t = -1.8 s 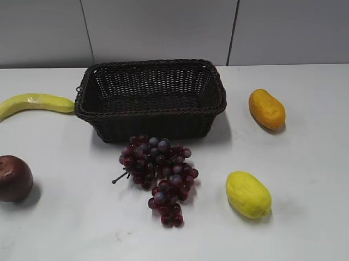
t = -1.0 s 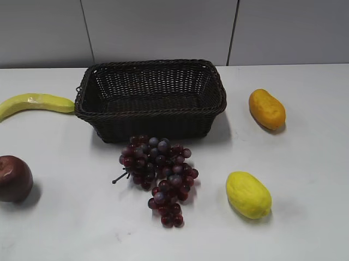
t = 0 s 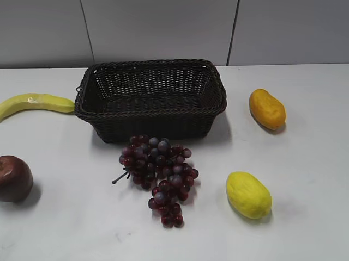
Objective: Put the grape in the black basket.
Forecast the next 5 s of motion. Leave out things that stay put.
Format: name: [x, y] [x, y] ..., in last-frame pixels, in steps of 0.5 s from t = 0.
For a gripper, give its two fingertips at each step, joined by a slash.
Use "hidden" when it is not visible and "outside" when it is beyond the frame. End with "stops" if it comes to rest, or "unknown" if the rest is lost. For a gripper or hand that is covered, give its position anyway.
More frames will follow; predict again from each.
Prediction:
bunch of dark red grapes: [160, 175] [160, 175] [160, 175] [160, 175] [160, 175] [161, 177] [161, 180] [154, 171] [138, 139] [128, 51] [142, 29]
robot's right gripper: outside [331, 108]/outside [238, 105]/[272, 94] [171, 129]/[203, 113] [144, 153]/[173, 135] [132, 158]/[157, 139] [134, 170]/[151, 155] [144, 169]/[145, 168] [124, 107]/[125, 106] outside outside

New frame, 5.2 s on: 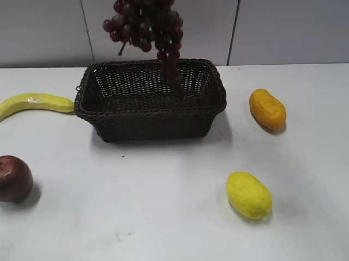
bunch of dark red grapes: [149, 33] [151, 73] [147, 87] [142, 95] stops
robot's right gripper: outside [137, 44]/[139, 44] [127, 59]/[152, 48] [136, 11]/outside outside [272, 44]/[308, 21] outside outside stops

